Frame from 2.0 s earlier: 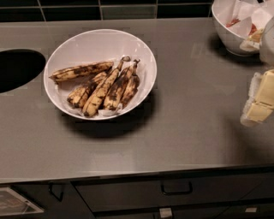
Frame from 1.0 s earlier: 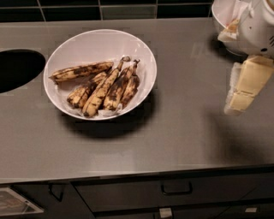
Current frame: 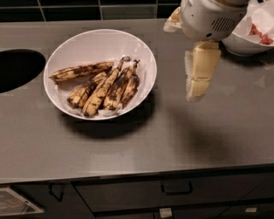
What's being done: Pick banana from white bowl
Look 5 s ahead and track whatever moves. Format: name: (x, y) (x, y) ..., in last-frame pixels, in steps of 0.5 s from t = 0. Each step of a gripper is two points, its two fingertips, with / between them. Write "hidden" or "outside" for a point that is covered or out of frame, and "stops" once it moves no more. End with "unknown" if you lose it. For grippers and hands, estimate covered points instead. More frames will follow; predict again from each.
robot gripper: (166, 30)/(193, 100) (149, 26)/(179, 95) (120, 26)/(157, 91) (103, 28)/(141, 86) (94, 27)/(134, 84) (88, 36)/(124, 82) (92, 52)/(115, 81) (95, 54)/(118, 84) (98, 56)/(120, 86) (98, 58)/(118, 84) (100, 62)/(116, 83)

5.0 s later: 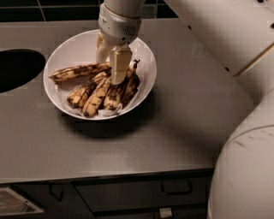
spotted yellow banana: (103, 89) (103, 89) (103, 89) (103, 89) (103, 89) (103, 89) (103, 89) (103, 90) (103, 90) (100, 89) (95, 88)
robot gripper: (100, 62)/(116, 83) (101, 63)/(118, 84) (104, 62)/(120, 83) (105, 61)/(121, 82) (105, 60)/(121, 80) (106, 60)/(121, 80) (107, 63)/(122, 82) (110, 67)/(119, 77) (111, 68)/(117, 75) (107, 66)/(113, 72) (101, 62)/(106, 67)

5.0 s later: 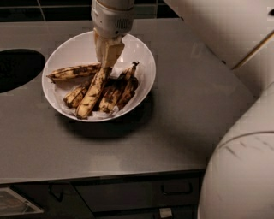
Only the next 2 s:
spotted yellow banana: (95, 88) (91, 83) (86, 79) (80, 73) (69, 65)
robot gripper: (101, 62)/(106, 67) (92, 55)/(98, 59) (84, 47)/(90, 51) (75, 40)/(81, 43) (65, 30)/(71, 32)

